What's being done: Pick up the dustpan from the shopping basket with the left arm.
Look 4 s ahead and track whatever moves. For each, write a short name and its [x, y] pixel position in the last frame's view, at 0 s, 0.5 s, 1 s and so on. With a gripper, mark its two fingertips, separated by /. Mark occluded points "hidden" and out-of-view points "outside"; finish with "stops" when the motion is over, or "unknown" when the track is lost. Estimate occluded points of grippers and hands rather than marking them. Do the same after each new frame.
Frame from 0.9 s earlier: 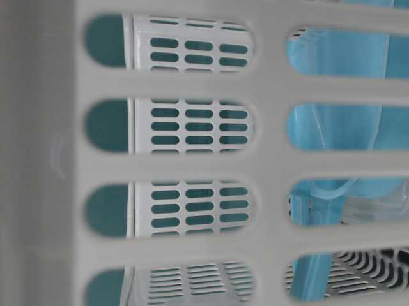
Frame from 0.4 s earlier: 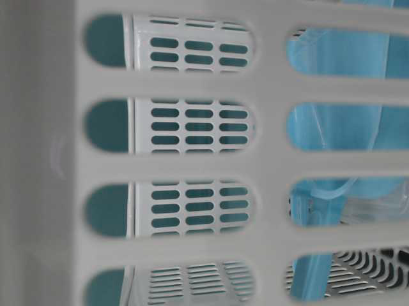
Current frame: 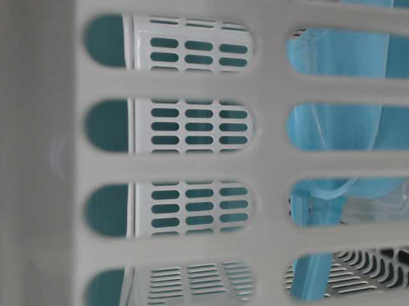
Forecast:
blue plastic dustpan: [350, 115] [350, 115] [350, 115] [350, 112] [261, 104] hidden hidden hidden hidden
black robot gripper: outside [192, 251]/[184, 222] [312, 255]/[276, 214] [328, 251]/[297, 225] [264, 230]/[250, 217] outside outside outside outside

